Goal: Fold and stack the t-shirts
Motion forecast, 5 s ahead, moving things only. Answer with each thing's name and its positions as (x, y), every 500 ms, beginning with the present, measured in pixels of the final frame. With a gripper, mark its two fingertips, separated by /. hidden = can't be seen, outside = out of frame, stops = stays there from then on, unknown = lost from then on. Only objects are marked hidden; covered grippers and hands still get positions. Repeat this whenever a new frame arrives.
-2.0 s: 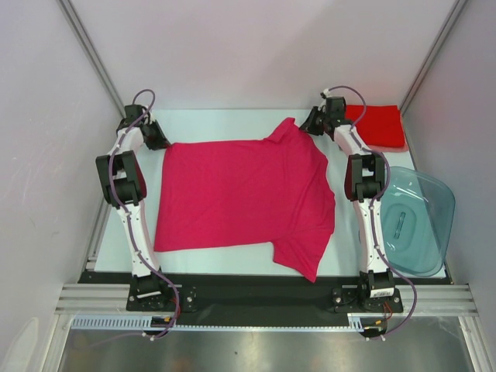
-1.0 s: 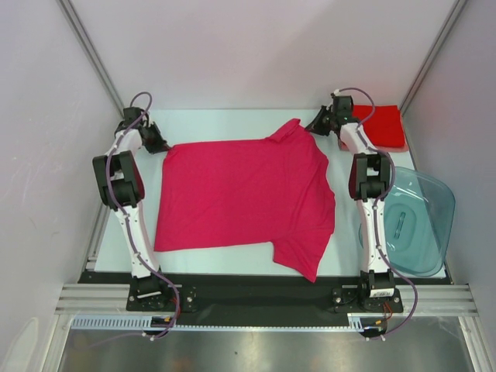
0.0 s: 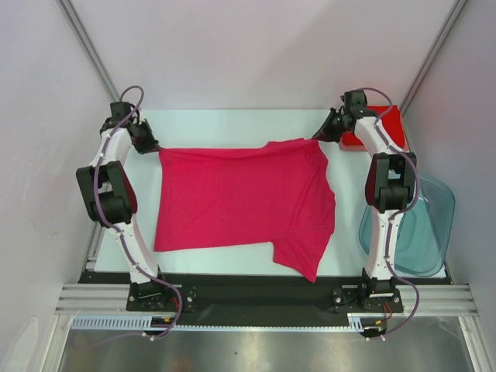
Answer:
robot's left gripper: (160, 149)/(160, 149) (159, 163)/(159, 163) (160, 174)/(160, 174) (159, 175)/(159, 175) (158, 197)/(167, 192) (160, 175)/(167, 170) (176, 175)/(182, 171) (175, 170)/(181, 166) (182, 172)/(186, 169) (178, 176)/(182, 174) (171, 175)/(177, 173)
robot's right gripper: (314, 139)/(314, 139) (318, 153)/(318, 153) (319, 167)/(319, 167) (317, 172)/(317, 172) (317, 176)/(321, 178) (305, 141)/(314, 146) (299, 148)/(311, 151) (300, 155)/(312, 158) (307, 153)/(314, 156) (319, 177)/(319, 177) (286, 150)/(289, 150)

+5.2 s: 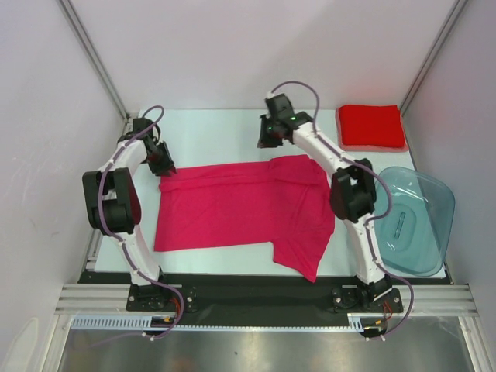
robot's left gripper: (172, 175)/(177, 172) (171, 173)/(176, 171) (170, 173)/(175, 171) (170, 173)/(175, 171) (170, 181)/(175, 179) (165, 185)/(170, 183) (173, 186)/(176, 184) (174, 194)/(177, 192) (170, 193)/(177, 189) (161, 174)/(172, 168) (155, 177)/(166, 171)
robot's right gripper: (261, 147)/(262, 147) (266, 169)/(269, 169) (266, 173)/(268, 173) (267, 177)/(269, 177) (269, 184)/(271, 184) (269, 187)/(273, 187) (281, 161)/(287, 163) (311, 173)/(315, 174) (323, 175)/(327, 177) (318, 159)/(332, 163) (318, 158)/(329, 161)

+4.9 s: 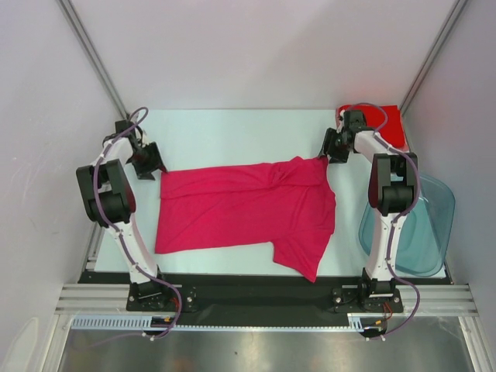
crimson pink t-shirt: (252, 211) (252, 211) (253, 209) (252, 199) stops
robot's left gripper: (155, 178)/(167, 172) (157, 177)/(168, 172) (166, 172)/(166, 172) (162, 163)/(165, 162) (165, 163)/(177, 158) (256, 155)/(268, 157) (275, 156)/(286, 160) (278, 160)/(284, 162) (276, 159)/(276, 159) (273, 156)/(273, 156) (266, 161)/(273, 163)
robot's right gripper: (319, 158)/(329, 162) (317, 158)/(325, 161) (322, 157)/(322, 157) (323, 148)/(324, 149) (327, 142)/(337, 145) (308, 159)/(315, 160) (307, 162)/(315, 164) (308, 162)/(315, 163) (310, 163)/(310, 163) (313, 174)/(313, 174) (318, 174)/(318, 174)

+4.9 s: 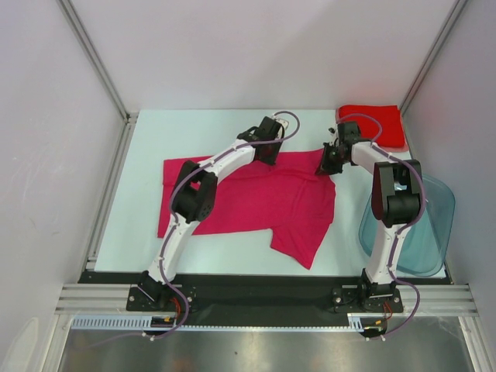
robot's left gripper: (269, 160)/(273, 162) (264, 160)/(275, 164) (266, 171)/(277, 176) (246, 167)/(261, 171) (164, 217)/(176, 209) (153, 242)/(160, 231) (157, 237)/(160, 233) (159, 234)/(159, 233) (161, 232)/(161, 231) (159, 233)/(159, 233) (156, 234)/(156, 234)
robot's right gripper: (317, 174)/(317, 174) (318, 176)/(318, 176) (315, 176)/(318, 177) (322, 171)/(331, 174) (318, 209)/(329, 212) (317, 216)/(329, 220) (321, 216)/(331, 219) (322, 225)/(332, 230) (320, 232)/(324, 235) (325, 236)/(325, 236) (327, 230)/(327, 230)

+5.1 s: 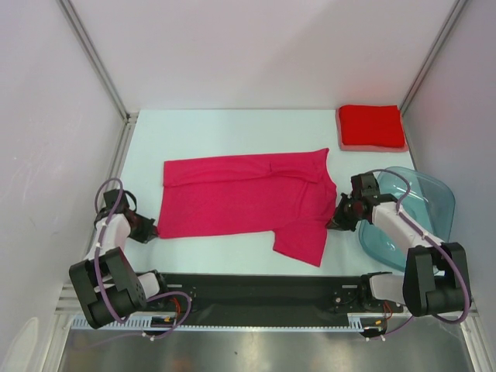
crimson pink t-shirt: (253, 200) (253, 191) (252, 184) (251, 180) stops
robot's left gripper: (156, 235)/(156, 235) (153, 215)/(153, 215) (157, 203)/(157, 203) (159, 192)/(159, 192) (164, 189)/(164, 189) (160, 190)/(166, 184) (156, 177)/(165, 168) (196, 193)/(202, 189) stops
robot's right gripper: (327, 226)/(327, 226) (325, 203)/(325, 203) (323, 182)/(323, 182) (321, 172)/(321, 172) (323, 174)/(323, 174) (323, 174)/(323, 174) (322, 162)/(330, 164) (265, 187)/(267, 187) (267, 194)/(268, 194) (268, 188)/(269, 188) (269, 179)/(270, 179)

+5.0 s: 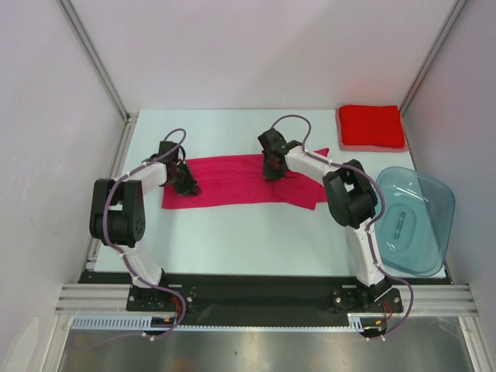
robot's left gripper: (198, 194)/(201, 192) (199, 193)/(204, 191) (223, 186)/(229, 183) (237, 187)/(243, 184) (237, 187)/(242, 185) (237, 187)/(242, 185) (237, 188)/(242, 186) (237, 188)/(241, 187) (198, 185)/(207, 180) (165, 214)/(174, 203) (163, 215)/(171, 204)
robot's right gripper: (269, 179)/(270, 179) (265, 175)/(274, 175) (312, 172)/(326, 176) (313, 175)/(321, 178) (314, 178)/(320, 179) (317, 183)/(317, 183) (320, 172)/(320, 172) (320, 170)/(320, 170) (324, 166)/(334, 169) (324, 193)/(337, 202) (325, 187)/(337, 198)

